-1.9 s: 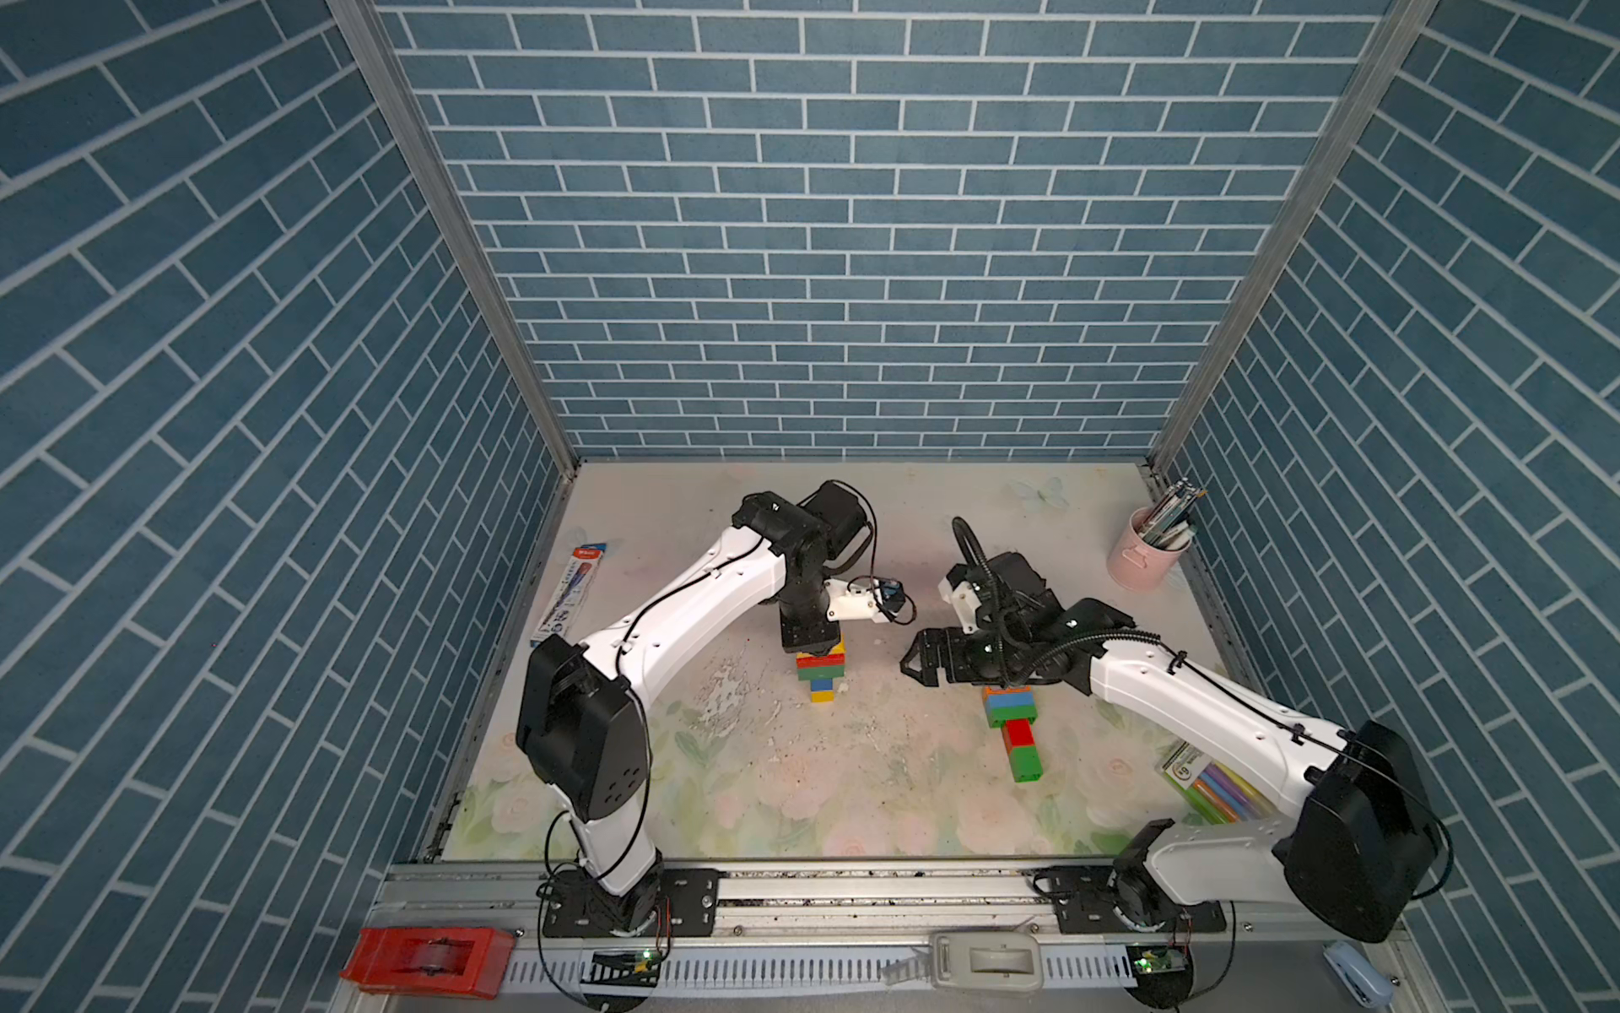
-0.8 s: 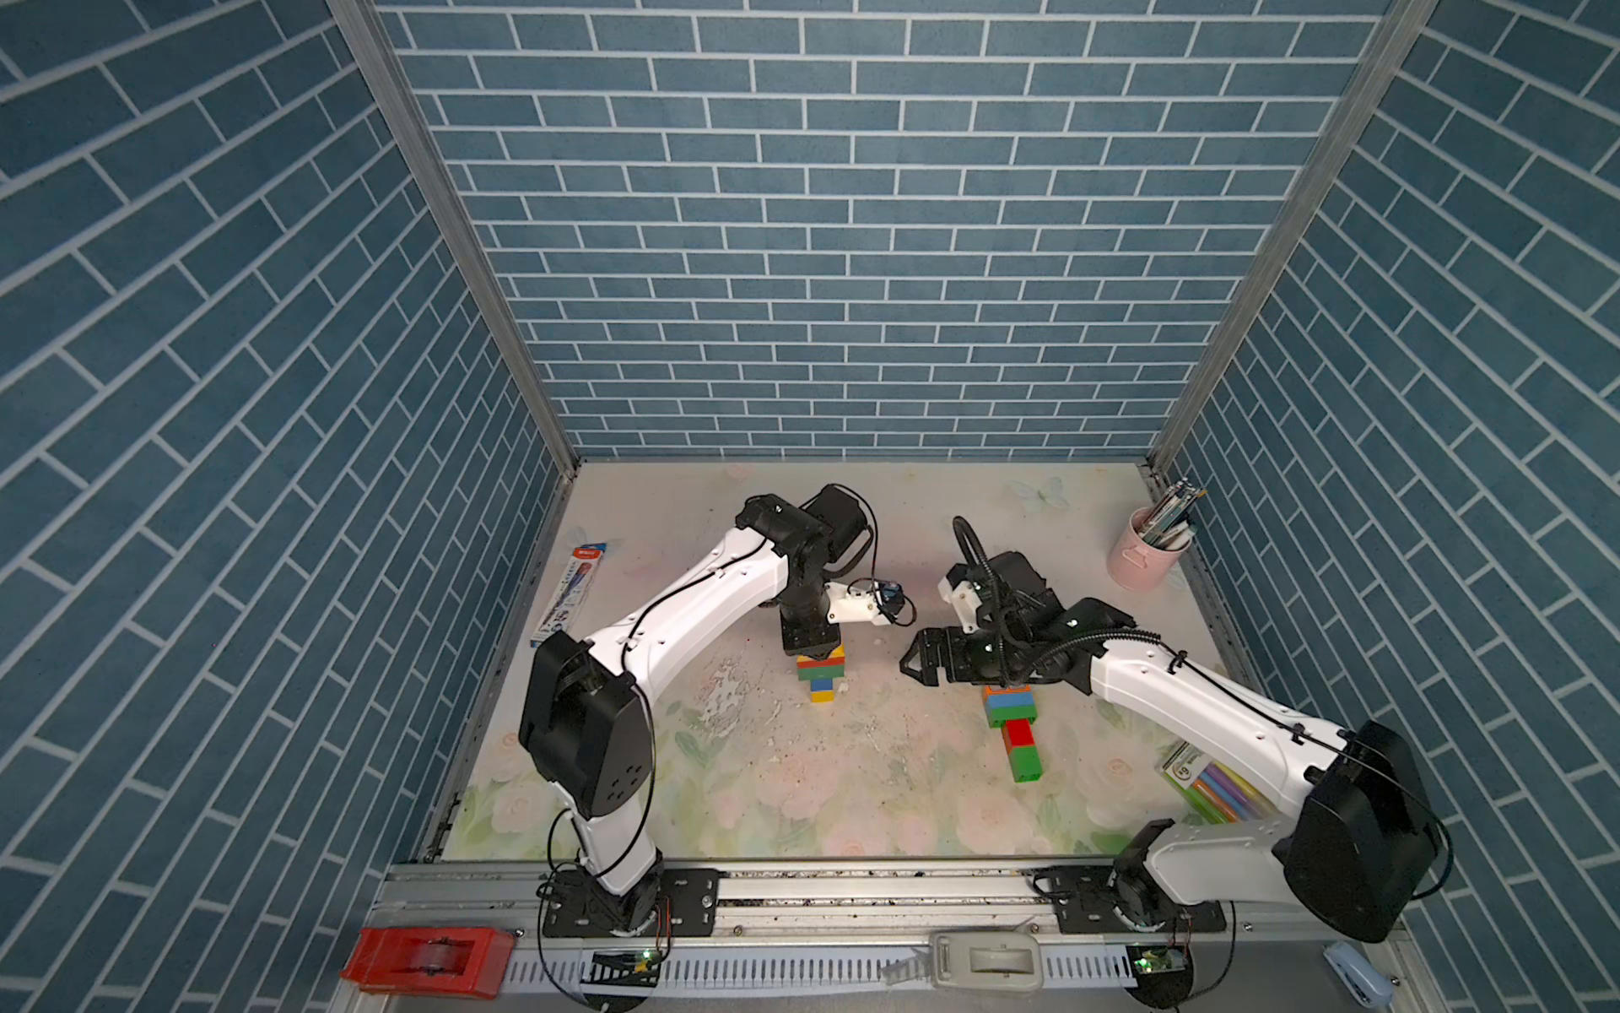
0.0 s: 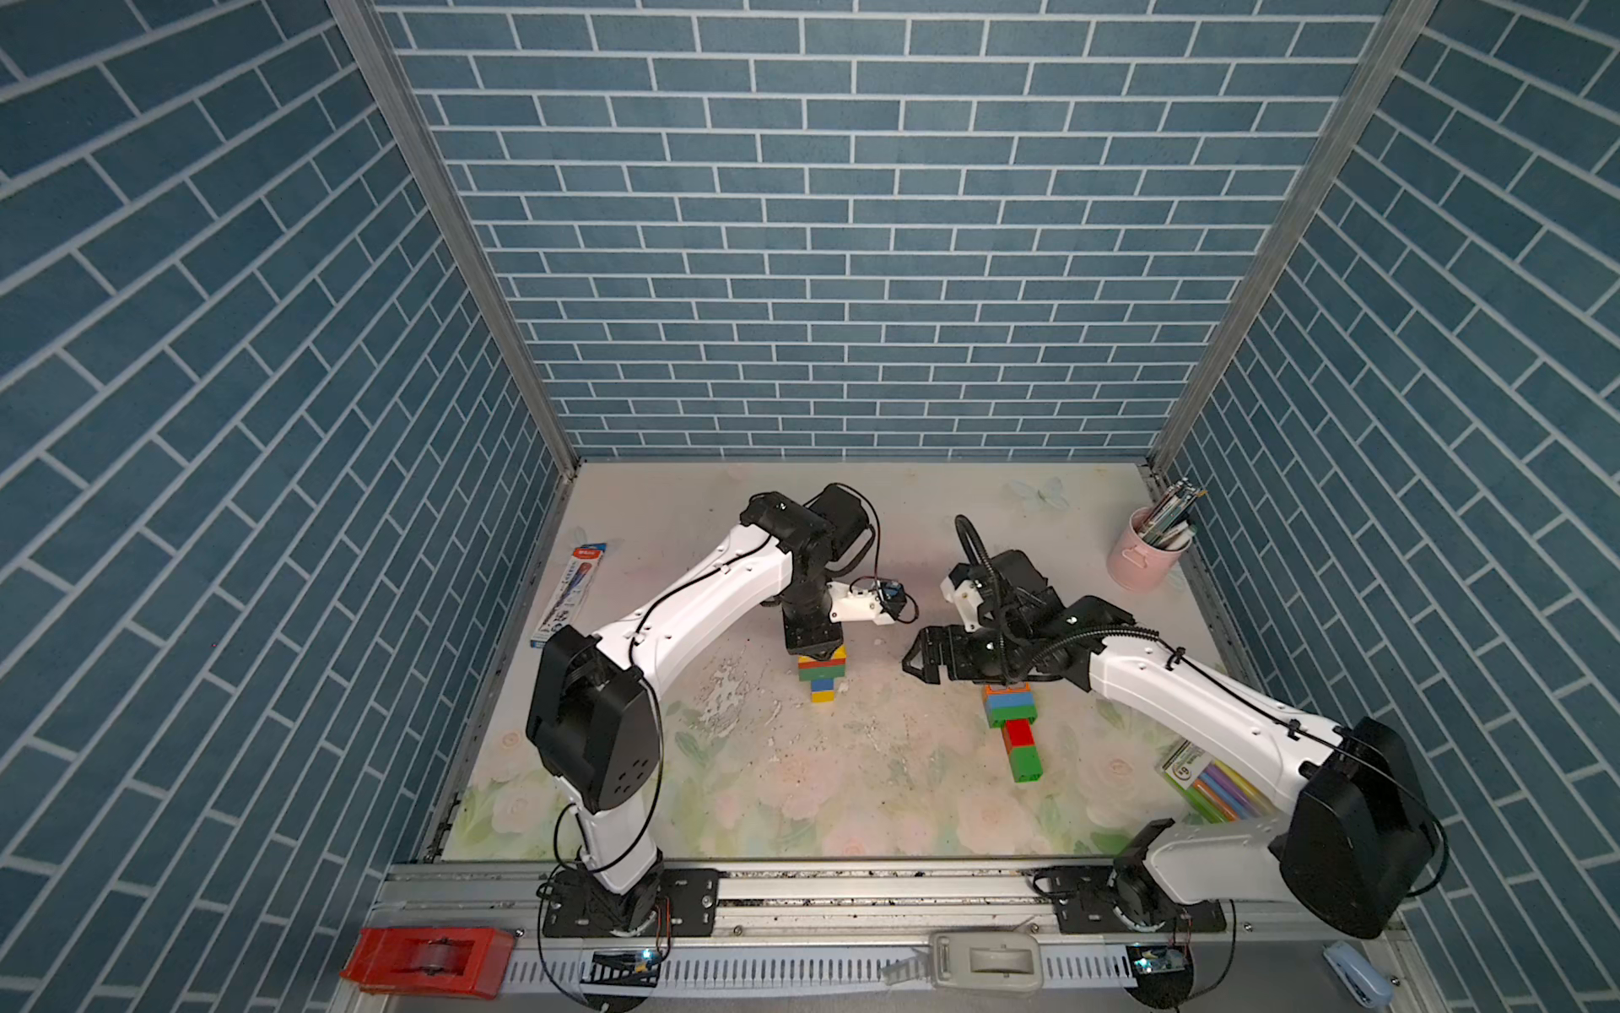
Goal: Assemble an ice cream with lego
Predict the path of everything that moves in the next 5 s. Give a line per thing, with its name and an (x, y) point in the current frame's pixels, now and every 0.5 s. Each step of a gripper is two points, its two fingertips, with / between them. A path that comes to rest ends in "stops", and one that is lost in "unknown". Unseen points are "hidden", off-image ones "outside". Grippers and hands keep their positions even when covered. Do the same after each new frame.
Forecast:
robot's left gripper: (822, 640)/(825, 661) (820, 641)/(823, 662) (823, 638)/(825, 660) (821, 643)/(823, 665) (821, 645)/(823, 666) (821, 641)/(824, 663) (811, 626)/(823, 685) (813, 594)/(834, 662) (746, 600)/(798, 651) (690, 606)/(755, 628) (680, 611)/(746, 628)
robot's right gripper: (905, 664)/(958, 666) (906, 667)/(959, 670) (906, 670)/(958, 675) (903, 666)/(956, 671) (901, 664)/(953, 671) (901, 664)/(953, 671) (901, 657)/(952, 664) (904, 666)/(955, 670) (856, 715)/(912, 689) (816, 714)/(874, 684) (792, 684)/(851, 657)

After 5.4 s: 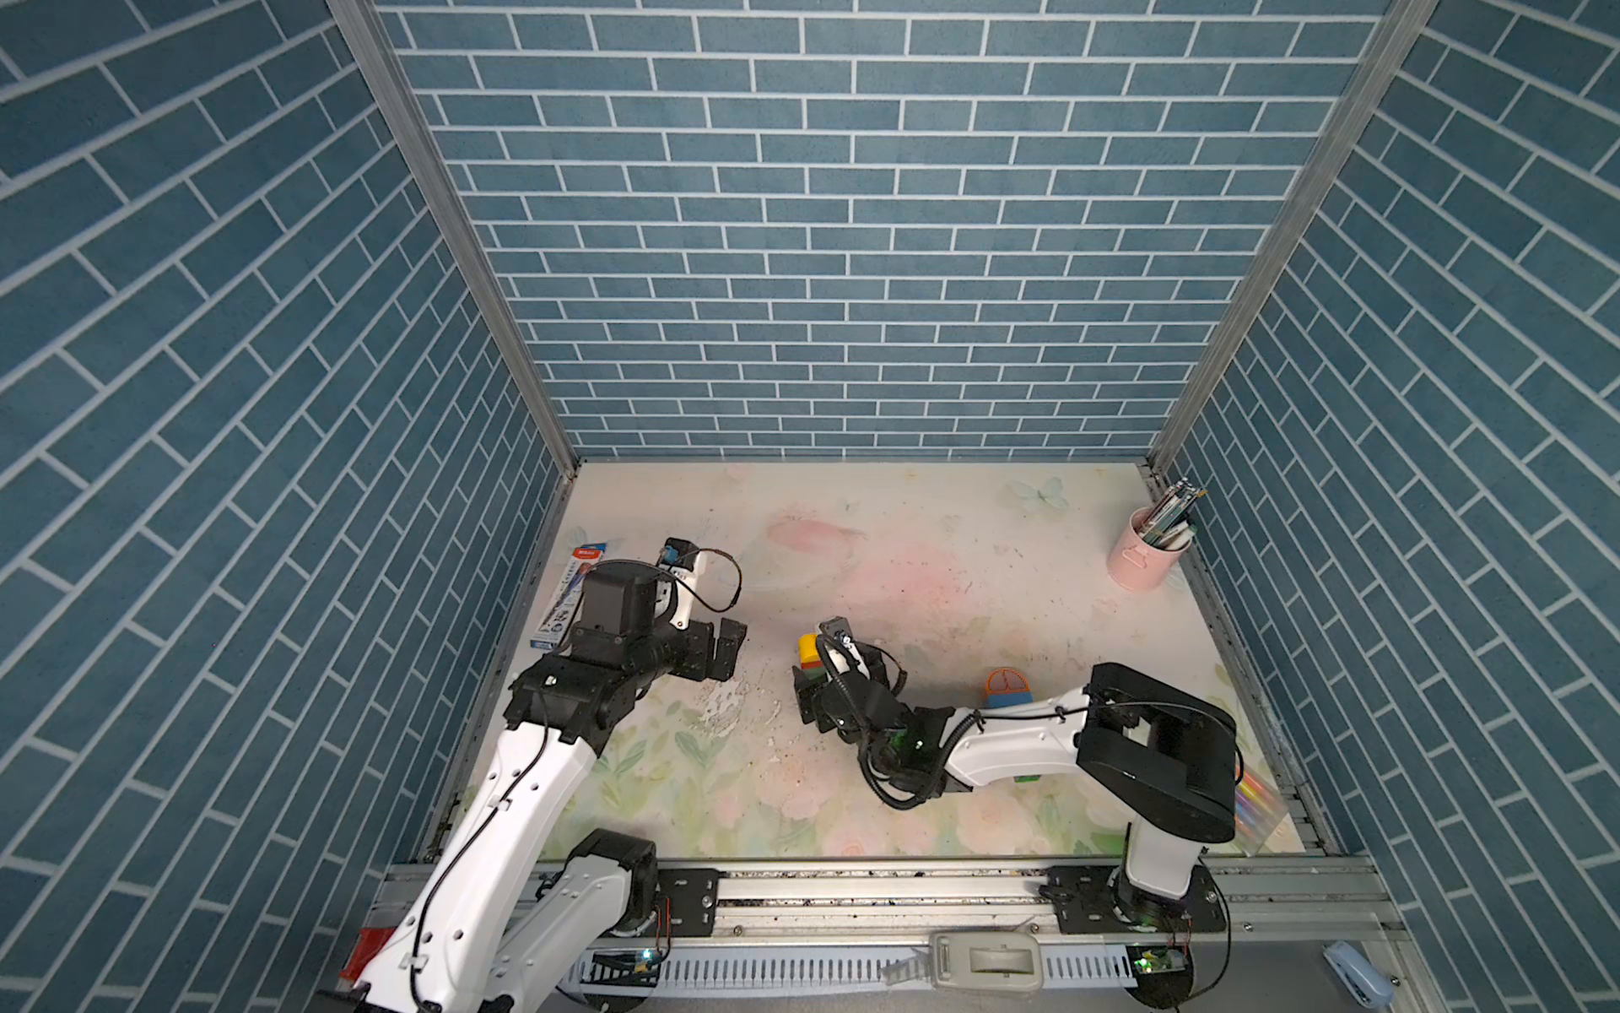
lego ice cream with yellow top: (823, 664) (827, 664) (853, 671) (879, 696) (896, 729) (914, 762) stops
robot's right gripper: (795, 670)/(844, 648) (800, 667)/(842, 648) (826, 662)/(870, 643) (863, 728)/(906, 711) (879, 763)/(922, 751) (887, 776)/(930, 764) (890, 780)/(933, 767) (889, 779)/(936, 765) (893, 742)/(951, 721) (941, 650)/(1000, 630) (1043, 617)/(1108, 613)

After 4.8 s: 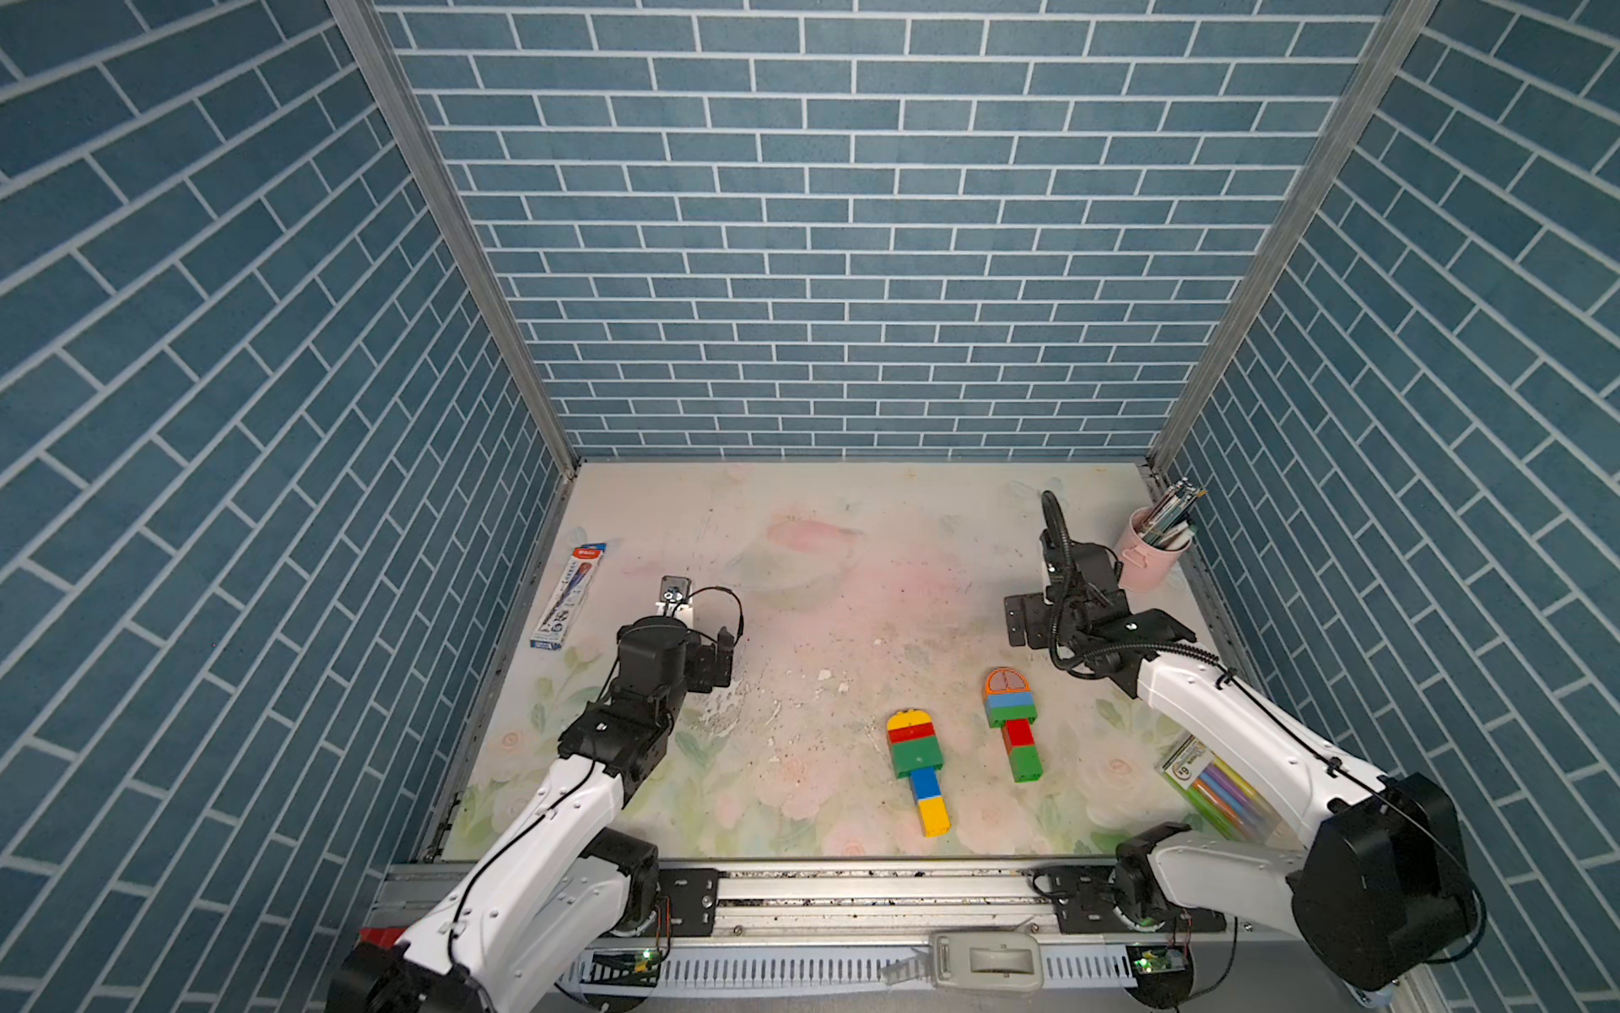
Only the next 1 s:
robot's left gripper: (655, 624)/(723, 631) (651, 599)/(716, 608) (643, 591)/(706, 598)
robot's right gripper: (1010, 610)/(1075, 601) (1062, 607)/(1126, 608) (1067, 604)/(1130, 606)

